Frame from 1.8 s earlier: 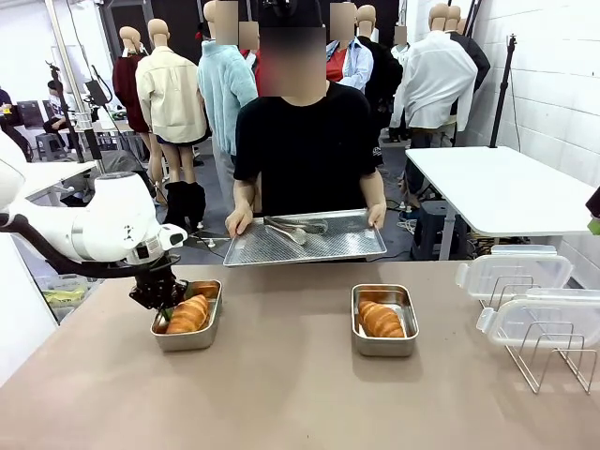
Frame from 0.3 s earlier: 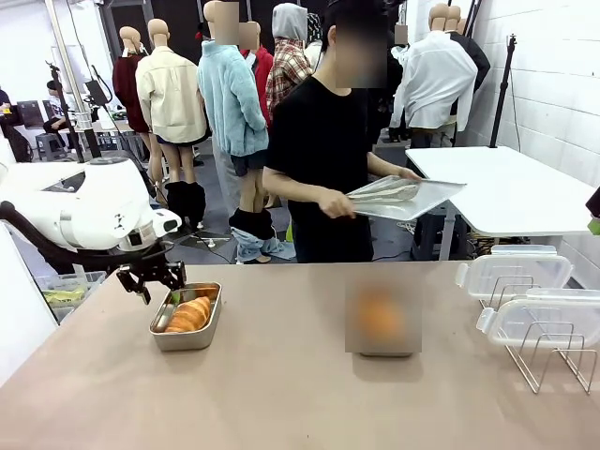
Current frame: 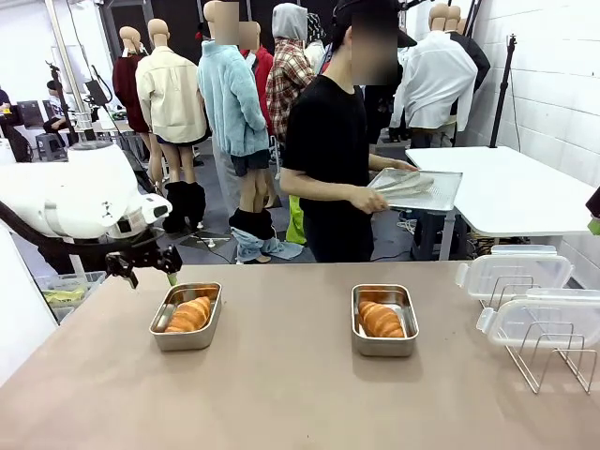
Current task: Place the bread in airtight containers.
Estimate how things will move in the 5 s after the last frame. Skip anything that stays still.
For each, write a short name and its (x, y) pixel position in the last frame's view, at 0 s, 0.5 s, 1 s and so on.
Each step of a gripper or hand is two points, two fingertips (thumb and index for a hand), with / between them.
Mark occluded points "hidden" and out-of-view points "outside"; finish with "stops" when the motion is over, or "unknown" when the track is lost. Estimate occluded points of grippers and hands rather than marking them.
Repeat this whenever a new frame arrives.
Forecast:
metal tray: (412, 189) (452, 184) (482, 189) (504, 192) (511, 193) stops
metal tongs: (404, 185) (441, 179) (471, 184) (494, 188) (501, 190) stops
hand on the left: (385, 202)/(387, 209) (454, 195)/(454, 203) (492, 198)/(492, 206) (514, 199)/(513, 208) (520, 199)/(520, 210) (517, 195)/(521, 200) (483, 195)/(483, 200) (419, 215)/(414, 220) (355, 225)/(349, 230) (316, 242)/(310, 247) (301, 256)/(296, 261)
hand on the right: (403, 169)/(416, 170) (411, 166)/(425, 164) (435, 172)/(445, 171) (457, 173)/(466, 173) (467, 174)/(476, 174) (470, 173)/(480, 171) (471, 178)/(478, 175) (466, 189)/(472, 185) (427, 213)/(432, 216) (410, 237)/(415, 242) (407, 256)/(412, 262)
robot's left gripper: (174, 284)/(139, 286) (129, 250)/(89, 254) (94, 258)/(53, 266) stops

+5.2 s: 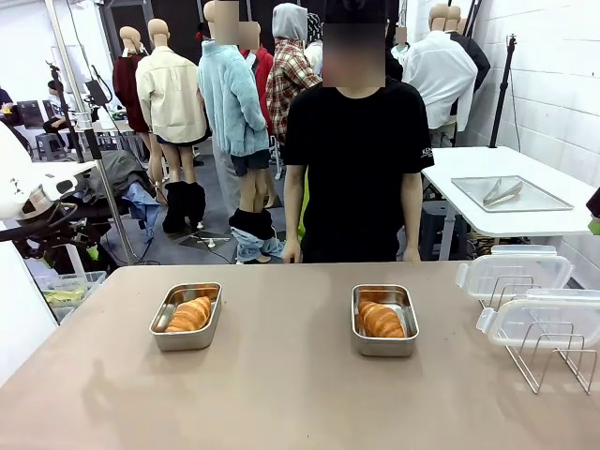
hand on the left: (297, 260)/(292, 265) (285, 263)/(280, 269) (273, 266)/(269, 273) (268, 268)/(264, 275) (274, 268)/(270, 275) (279, 269)/(274, 277) (280, 269)/(275, 277) stops
hand on the right: (406, 262)/(412, 268) (401, 263)/(408, 268) (397, 263)/(404, 269) stops
robot's right gripper: outside/(597, 231) outside/(597, 231) outside/(597, 231) outside/(597, 231) outside/(592, 232) (587, 236)/(580, 261) (556, 260)/(578, 287) (542, 273)/(557, 298) (537, 283)/(545, 308) (530, 290)/(536, 314) (528, 298)/(531, 312)

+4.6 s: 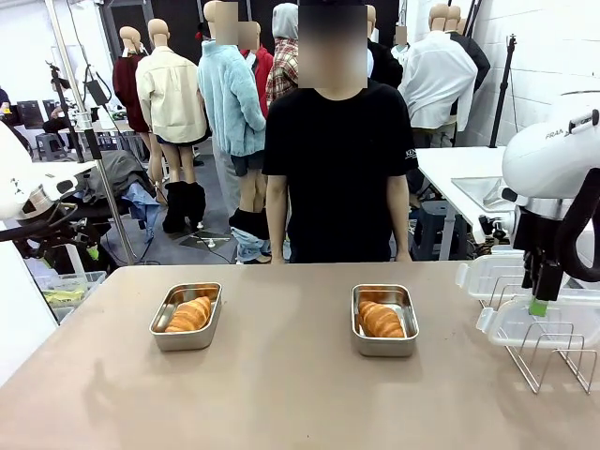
clear plastic lid: (547, 322) (548, 317) (548, 315) (547, 314) (550, 296) (528, 242) (460, 191) (413, 176) (409, 181) stops
hand on the right: (397, 263)/(402, 269) (397, 263)/(403, 269) (397, 263)/(403, 269) (397, 263)/(403, 269) (397, 263)/(403, 269) (397, 263)/(403, 269) (396, 260)/(402, 266) (392, 234)/(400, 239) (387, 179)/(399, 185) (385, 168)/(398, 174) (386, 168)/(398, 174)
robot's right gripper: (530, 291)/(535, 314) (528, 299)/(531, 311) (528, 304)/(528, 306) (527, 304)/(528, 306) (530, 296)/(530, 298) (528, 213)/(526, 214) (434, 155)/(431, 153) (411, 162)/(409, 160) stops

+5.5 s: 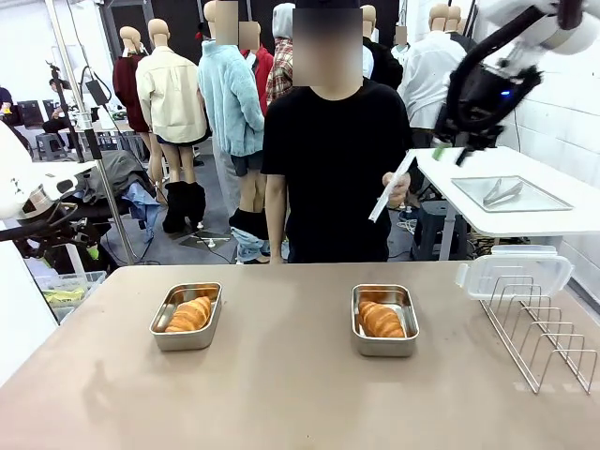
clear plastic lid: (393, 186) (385, 190) (377, 194) (371, 196) (377, 202) (367, 215) (357, 215) (361, 239) (375, 277) (384, 304) (385, 309)
hand on the left: (282, 268)/(277, 276) (271, 270)/(266, 277) (260, 271)/(254, 278) (261, 272)/(255, 279) (272, 270)/(266, 278) (314, 225)/(306, 235) (332, 211)/(330, 228) (332, 237)/(334, 251) (337, 274)/(340, 292) (349, 299)/(352, 322) (365, 309)/(367, 330)
hand on the right: (386, 177)/(397, 182) (378, 181)/(390, 186) (369, 185)/(382, 189) (364, 186)/(378, 191) (374, 190)/(385, 194) (386, 190)/(380, 203) (383, 202)/(376, 214) (391, 229)/(391, 244) (409, 266)/(415, 286) (415, 297)/(430, 319) (406, 310)/(428, 335)
robot's right gripper: (459, 167)/(438, 160) (534, 190)/(523, 205) (518, 201)/(525, 222) stops

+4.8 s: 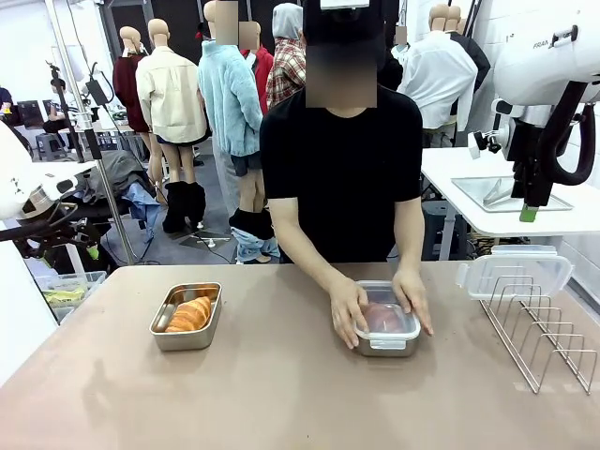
hand on the left: (365, 304)/(367, 330) (365, 316)/(367, 329) (379, 322)/(383, 344) (392, 328)/(389, 350) (357, 306)/(351, 321) (293, 265)/(288, 273) (283, 266)/(277, 273) (272, 266)/(267, 274) (280, 267)/(275, 274) (288, 267)/(283, 275) (292, 267)/(287, 275)
hand on the right: (407, 310)/(431, 333) (406, 310)/(422, 337) (376, 286)/(386, 306) (365, 286)/(373, 297) (380, 281)/(387, 289) (402, 263)/(408, 270) (394, 262)/(400, 269) (385, 261)/(392, 267) (390, 263)/(396, 269) (395, 265)/(400, 271) (397, 265)/(403, 271)
robot's right gripper: (519, 200)/(526, 221) (519, 200)/(526, 221) (519, 200)/(526, 221) (519, 200)/(526, 221) (519, 200)/(526, 221) (519, 200)/(526, 221) (519, 200)/(526, 221) (519, 200)/(526, 221) (519, 200)/(526, 221) (511, 218)/(526, 239) (506, 238)/(521, 257)

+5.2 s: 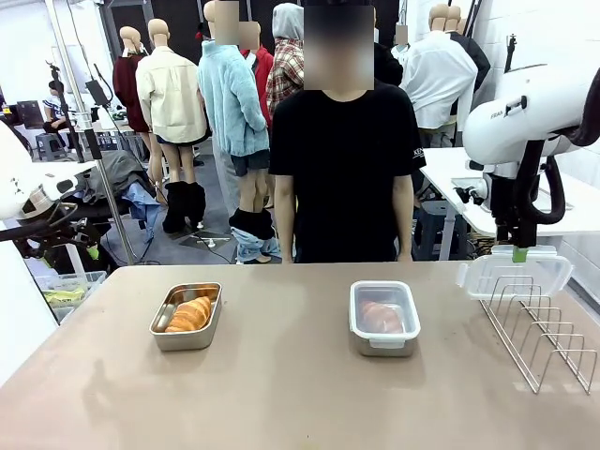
clear plastic lid: (517, 276) (517, 276) (517, 275) (516, 273) (513, 266) (504, 243) (495, 220) (480, 199) (439, 188) stops
hand on the right: (397, 264)/(403, 271) (397, 264)/(403, 271) (397, 264)/(402, 271) (397, 264)/(402, 271) (396, 264)/(402, 271) (396, 264)/(401, 271) (395, 264)/(401, 271) (394, 264)/(400, 270) (390, 262)/(397, 268) (387, 197)/(407, 206) (401, 182)/(421, 189)
robot's right gripper: (503, 243)/(518, 263) (499, 251)/(512, 270) (497, 255)/(507, 271) (499, 263)/(502, 268) (500, 266)/(501, 267) (500, 266)/(501, 267) (506, 239)/(506, 241) (460, 184)/(458, 184) (436, 174)/(433, 173) stops

